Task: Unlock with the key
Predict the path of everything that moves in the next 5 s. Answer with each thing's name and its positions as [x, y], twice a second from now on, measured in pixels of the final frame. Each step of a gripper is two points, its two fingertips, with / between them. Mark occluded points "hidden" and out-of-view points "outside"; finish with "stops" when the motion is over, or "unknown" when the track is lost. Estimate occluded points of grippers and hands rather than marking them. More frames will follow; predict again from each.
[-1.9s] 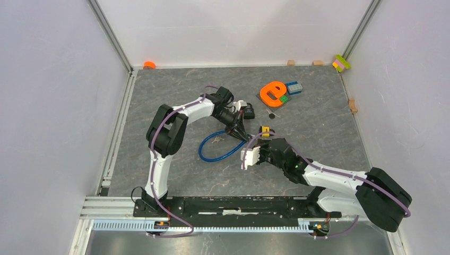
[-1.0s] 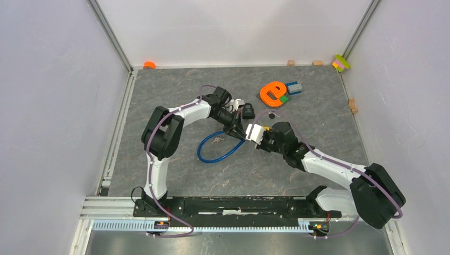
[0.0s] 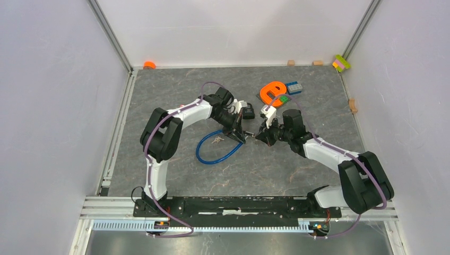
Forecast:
blue cable lock: [221, 146] [222, 143] [222, 136] [215, 134] [206, 132] [199, 130] [196, 128] stops
robot's left gripper: [245, 143]/[245, 143] [243, 146]/[243, 146] [229, 135]/[229, 135] [208, 146]/[208, 146] [187, 152]/[187, 152] [174, 152]/[174, 152] [169, 152]/[170, 157] [161, 150]/[162, 161] [156, 130]/[161, 147] [164, 114]/[176, 129] [179, 107]/[194, 119]
robot's right gripper: [256, 136]/[256, 136] [258, 134]/[258, 134] [260, 125]/[260, 125] [261, 128]/[261, 128] [256, 121]/[256, 121] [248, 124]/[248, 124] [247, 123]/[247, 123] [249, 124]/[249, 124] [247, 127]/[247, 127] [245, 129]/[248, 126] [252, 113]/[266, 101]

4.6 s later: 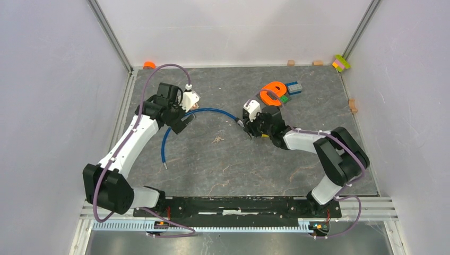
small silver keys: [218, 139] [218, 139] hidden [218, 139] [218, 139] [218, 139] [217, 141] [220, 135] [229, 129] [240, 130] [241, 132]
robot's left gripper: [166, 112]/[180, 126] [184, 107]/[200, 117] [206, 122]/[217, 131] [219, 129]/[224, 136] [217, 134]/[220, 139] [218, 135]/[220, 137] [219, 137]/[219, 137] [220, 136]/[220, 136] [232, 121]/[232, 121] [240, 129]/[240, 129] [241, 130]/[241, 130]
robot's right gripper: [244, 128]/[251, 122] [258, 111]/[273, 100] [265, 128]/[278, 113] [271, 133]/[283, 118] [270, 134]/[282, 118] [270, 134]/[282, 118] [270, 135]/[282, 119] [269, 136]/[281, 120] [252, 137]/[260, 121] [242, 140]/[245, 124] [240, 139]/[241, 130]

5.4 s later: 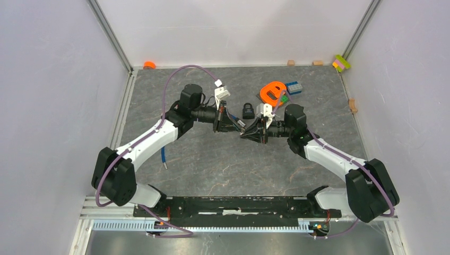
robot's left gripper: [241, 130]/[241, 130] [241, 131]/[241, 131] [235, 132]/[237, 139] [241, 123]/[243, 135] [250, 132]/[250, 137] [250, 134]/[250, 135] [248, 136]/[248, 136] [248, 135]/[248, 136] [247, 137]/[247, 137] [248, 137]/[248, 137] [239, 133]/[239, 133]
robot's right gripper: [240, 136]/[240, 134] [242, 137]/[242, 137] [248, 131]/[248, 131] [251, 134]/[251, 134] [248, 138]/[248, 138] [248, 138]/[248, 138] [249, 138]/[249, 138] [249, 138]/[249, 138] [249, 138]/[249, 138] [250, 138]/[250, 138] [255, 140]/[261, 125]

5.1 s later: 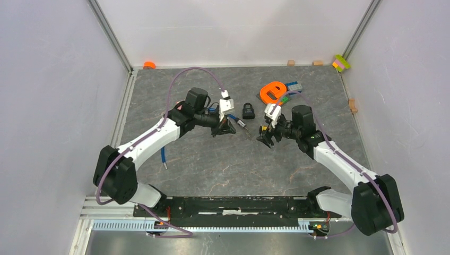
small silver keys: [233, 135] [231, 140] [231, 142] [231, 142] [230, 136] [234, 142] [239, 146] [245, 143] [249, 140] stops
yellow padlock: [266, 131] [266, 131] [266, 131] [266, 131] [266, 135] [261, 144] [258, 142] [257, 137] stops
robot's left gripper: [236, 132]/[236, 132] [233, 137]/[233, 137] [233, 139]/[233, 139] [233, 139]/[233, 139] [232, 131]/[232, 131] [236, 141]/[236, 141] [242, 146]/[242, 146] [245, 139]/[245, 139] [248, 139]/[248, 139] stops
robot's right gripper: [257, 138]/[265, 122] [262, 133]/[267, 115] [267, 138]/[267, 121] [265, 138]/[265, 126] [264, 139]/[264, 130] [261, 155]/[259, 147] [254, 146]/[255, 138] [253, 143]/[255, 135] stops

